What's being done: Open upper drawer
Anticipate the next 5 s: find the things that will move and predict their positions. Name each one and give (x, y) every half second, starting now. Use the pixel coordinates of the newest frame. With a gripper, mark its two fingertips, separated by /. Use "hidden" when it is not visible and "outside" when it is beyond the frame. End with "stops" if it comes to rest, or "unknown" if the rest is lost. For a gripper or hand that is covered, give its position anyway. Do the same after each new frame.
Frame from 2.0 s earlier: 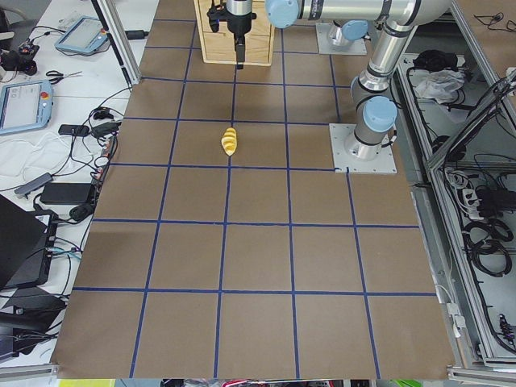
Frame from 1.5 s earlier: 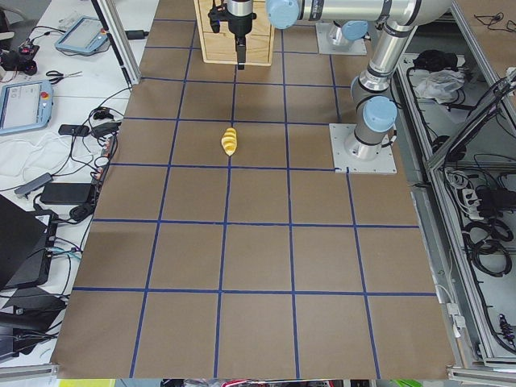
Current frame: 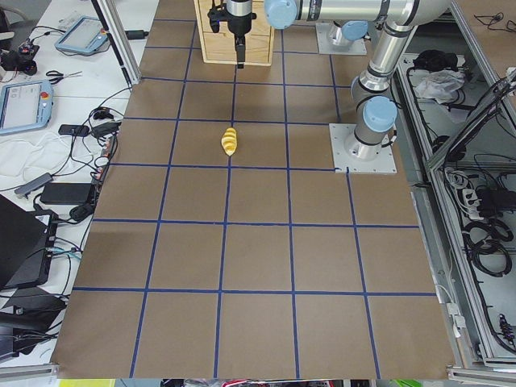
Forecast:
black two-finger gripper: (240, 68)/(240, 64) (238, 59)/(238, 55) (233, 46)/(235, 43) (230, 38)/(234, 35) (232, 37)/(235, 33) stops

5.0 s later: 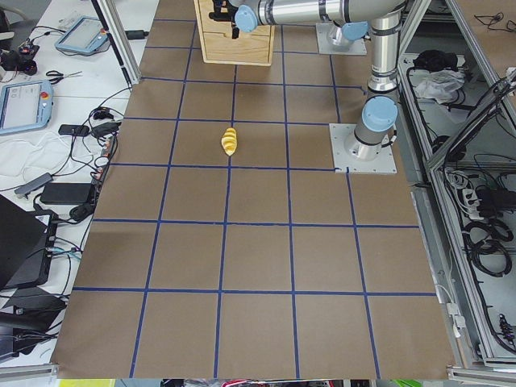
wooden drawer with black handle: (235, 11) (234, 13) (234, 14) (234, 16) (233, 19) (233, 21) (233, 22) (232, 24) (231, 26) stops
black two-finger gripper: (235, 38)/(236, 35) (231, 40)/(233, 37) (227, 42)/(229, 39) (224, 45)/(227, 42) (222, 48)/(224, 45) (220, 51)/(222, 47) (217, 53)/(220, 50) (215, 55)/(218, 52) stops

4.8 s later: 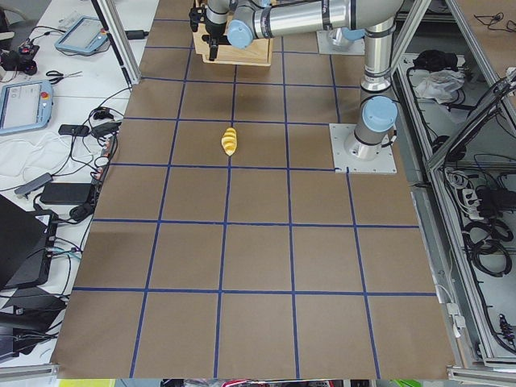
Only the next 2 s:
black two-finger gripper: (211, 60)/(214, 57) (215, 55)/(218, 52) (219, 50)/(221, 47) (219, 55)/(221, 51) (224, 65)/(225, 61)

